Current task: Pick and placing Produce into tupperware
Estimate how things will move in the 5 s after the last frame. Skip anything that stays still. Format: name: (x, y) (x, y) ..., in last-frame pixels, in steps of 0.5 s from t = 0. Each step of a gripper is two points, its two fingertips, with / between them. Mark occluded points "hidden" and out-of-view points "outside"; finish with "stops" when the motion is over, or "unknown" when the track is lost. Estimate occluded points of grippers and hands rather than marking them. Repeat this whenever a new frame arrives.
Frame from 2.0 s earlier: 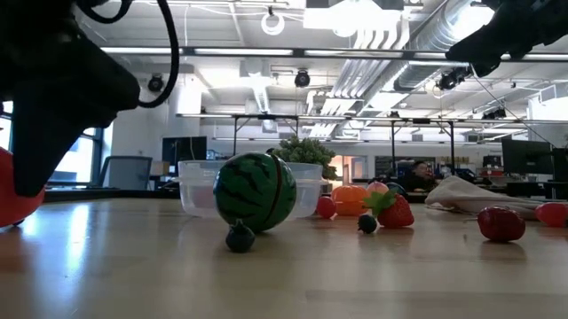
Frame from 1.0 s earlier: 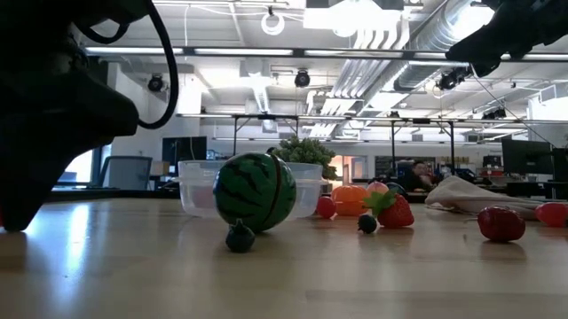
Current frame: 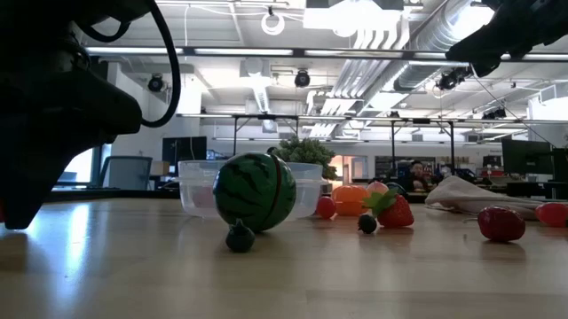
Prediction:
robot's left gripper: outside/(27, 219) outside/(29, 219) outside/(41, 218) outside/(42, 218) outside/(26, 215) (16, 220)/outside (33, 217)/(8, 221) (28, 216)/(13, 222) (25, 215)/(15, 223) (6, 215)/(6, 223) outside

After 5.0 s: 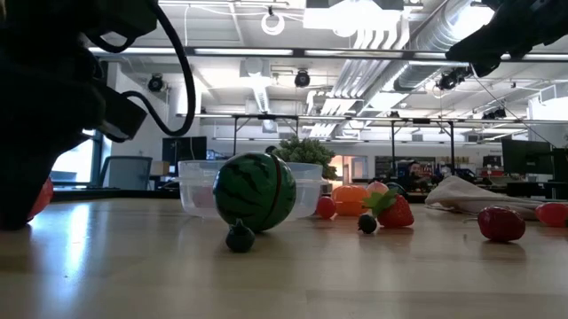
red toy apple: (10, 191) (10, 191) (10, 191) (8, 190) (4, 177) (149, 50) (231, 97) (244, 148) (244, 159) (236, 175) (233, 183)
robot's left gripper: outside outside outside outside outside (161, 70)/(185, 54) (232, 123)/(256, 110) (248, 163)/(274, 153) (244, 176)/(271, 168) stops

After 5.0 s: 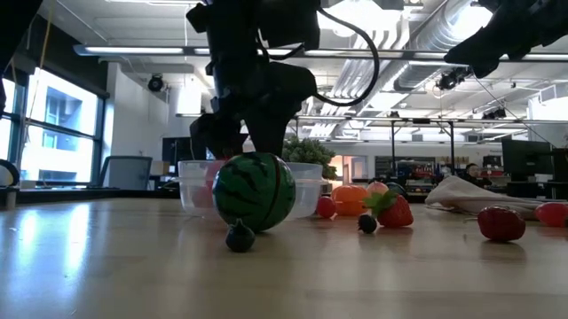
robot's left gripper: (240, 174)/(271, 165) (240, 116)/(281, 91) (227, 69)/(293, 27) (222, 116)/(299, 92) (230, 145)/(319, 125) (226, 161)/(312, 148) (223, 186)/(306, 175) (223, 200)/(304, 191) (219, 206)/(301, 199) (217, 218)/(301, 211) (215, 218)/(287, 214)

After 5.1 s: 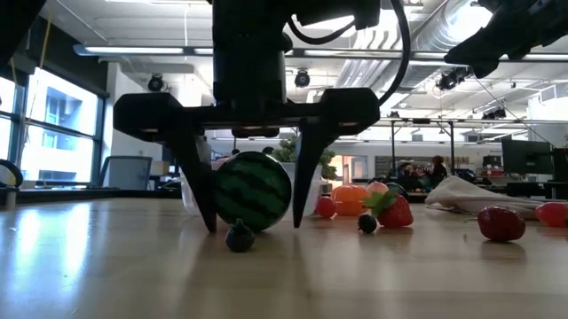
green striped toy watermelon: (252, 191) (251, 191) (248, 191) (248, 191) (246, 191) (245, 191) (244, 191) (245, 190) (255, 189) (249, 129) (255, 117)
robot's left gripper: (212, 218)/(291, 214) (212, 218)/(286, 216) (211, 218)/(283, 216) (210, 218)/(281, 216) (211, 217)/(281, 216) (212, 217)/(282, 215) (213, 216)/(282, 215) (213, 216)/(283, 215) (217, 208)/(286, 207) (215, 142)/(280, 141) (235, 107)/(285, 109)

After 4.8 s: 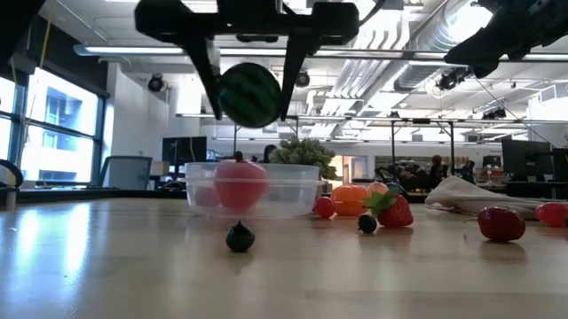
red toy apple: (240, 184) (231, 183) stops
green striped toy watermelon: (249, 95) (262, 150) (267, 183) (269, 184) (276, 184) (271, 184) stops
robot's left gripper: (224, 106)/(276, 106) (242, 120)/(284, 124) (235, 124)/(266, 130) (210, 84)/(226, 74) (162, 41)/(167, 34) outside (78, 53)/(64, 49) (112, 55)/(53, 19) (153, 112)/(127, 79) (182, 125)/(146, 110) (198, 151)/(184, 143)

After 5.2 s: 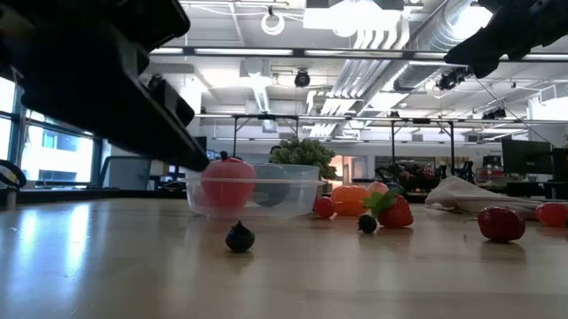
robot's left gripper: (207, 152)/(194, 145) (232, 205)/(219, 209) (234, 225)/(215, 233) (271, 231)/(257, 248) (254, 253)/(240, 269) (239, 265)/(225, 280) (231, 271)/(215, 286) (223, 276)/(213, 286) (224, 276)/(215, 284) (224, 273)/(217, 279) (199, 211)/(189, 213)

